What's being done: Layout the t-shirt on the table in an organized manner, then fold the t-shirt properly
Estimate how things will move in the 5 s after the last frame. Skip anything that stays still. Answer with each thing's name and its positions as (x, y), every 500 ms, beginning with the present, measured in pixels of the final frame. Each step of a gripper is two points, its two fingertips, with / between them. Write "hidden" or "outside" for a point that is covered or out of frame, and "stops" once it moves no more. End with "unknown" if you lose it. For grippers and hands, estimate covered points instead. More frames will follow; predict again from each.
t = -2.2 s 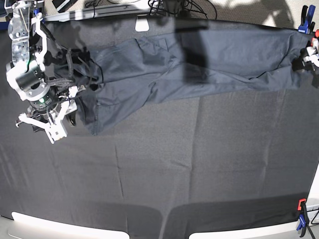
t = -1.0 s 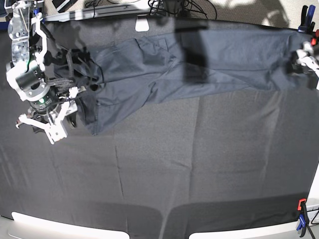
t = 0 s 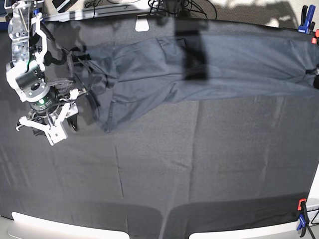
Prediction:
dark grey t-shirt: (191, 74) (188, 74) (184, 74) (179, 75) (174, 75) (169, 76) (163, 77) (157, 77) stops
robot's left gripper: (317, 90)/(316, 90) (315, 81)/(306, 80) (293, 69)/(288, 68) (311, 85)/(310, 85) (286, 81)/(284, 81) (239, 92)/(237, 91) (193, 85)/(191, 84) (171, 103)/(161, 92) (203, 84)/(191, 76) (229, 51)/(218, 43) (230, 91)/(218, 83)
robot's right gripper: (74, 132)/(60, 139) (74, 131)/(60, 139) (74, 131)/(60, 139) (74, 131)/(60, 139) (34, 135)/(20, 141) (14, 113)/(1, 117) (14, 113)/(1, 117) (17, 113)/(4, 117) (17, 113)/(4, 117) (17, 114)/(4, 118) (25, 112)/(12, 116)

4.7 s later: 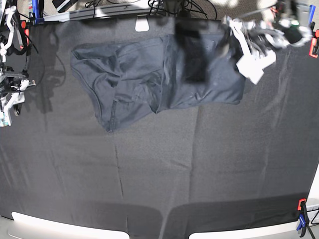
dark grey t-shirt: (155, 77) (155, 77) (155, 77) (155, 77) (156, 77) (162, 77) (172, 78) (184, 79) (197, 79) (209, 78) (214, 77)
robot's left gripper: (224, 67)/(212, 58) (237, 102)/(224, 94) (237, 101)/(224, 94) (237, 101)/(224, 94) (237, 101)/(224, 94) (237, 101)/(224, 94) (240, 99)/(227, 92) (249, 97)/(236, 90) (298, 86)/(285, 82) (306, 85)/(294, 82) (306, 85)/(294, 82)
robot's right gripper: (17, 116)/(4, 121) (45, 100)/(32, 105) (58, 88)/(43, 93) (76, 87)/(63, 91) (99, 90)/(87, 94) (114, 84)/(107, 88) (101, 99)/(101, 100) (157, 102)/(157, 102) (227, 87)/(226, 88) (250, 96)/(250, 96) (284, 81)/(276, 100)

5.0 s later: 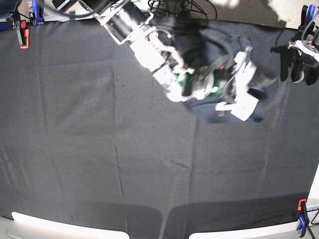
dark grey t-shirt: (214, 77) (214, 75) (212, 74) (210, 75) (209, 82) (218, 86) (225, 85) (229, 84) (232, 84) stops
robot's left gripper: (306, 85)/(294, 82) (302, 87)/(292, 85) (243, 66)/(243, 66) (206, 43)/(206, 43) (218, 62)/(218, 62) (245, 79)/(245, 79) (257, 102)/(257, 102) (277, 96)/(277, 96) (275, 59)/(275, 59) (267, 2)/(267, 2) outside
robot's right gripper: (284, 81)/(276, 100) (277, 97)/(268, 117) (213, 140)/(213, 140) (208, 110)/(207, 110) (191, 127)/(191, 128) (187, 98)/(187, 98) (200, 69)/(200, 69) (170, 105)/(170, 105) (145, 71)/(145, 71) (120, 4)/(120, 4) outside

